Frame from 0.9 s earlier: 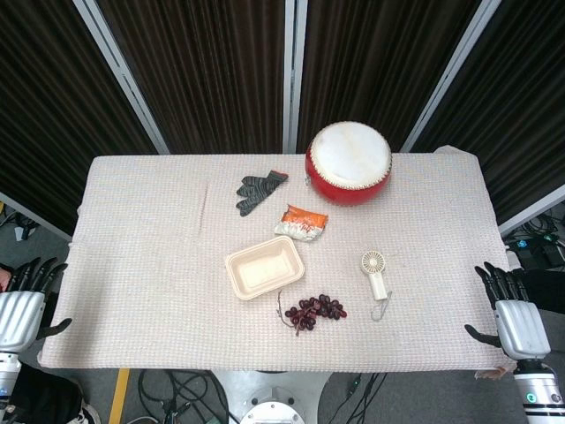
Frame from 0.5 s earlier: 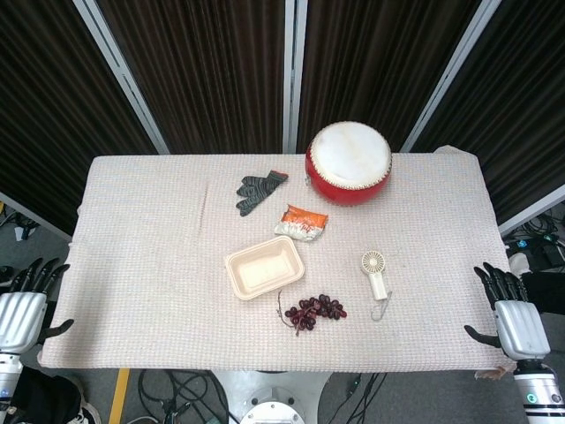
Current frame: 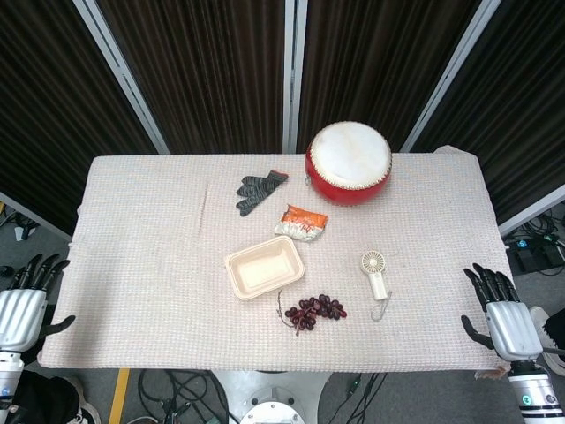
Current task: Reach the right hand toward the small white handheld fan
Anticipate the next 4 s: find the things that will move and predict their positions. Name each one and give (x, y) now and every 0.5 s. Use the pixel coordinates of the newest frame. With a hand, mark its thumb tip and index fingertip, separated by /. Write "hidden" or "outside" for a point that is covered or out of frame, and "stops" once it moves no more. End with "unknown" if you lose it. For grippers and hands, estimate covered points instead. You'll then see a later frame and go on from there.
right robot hand: (463, 316)/(465, 269) (478, 310)/(458, 273) (453, 308)/(436, 272) (413, 307)/(395, 276) (398, 300)/(380, 273) (395, 300)/(378, 275) (395, 300)/(378, 275) (391, 302)/(375, 276) (398, 289)/(382, 262)

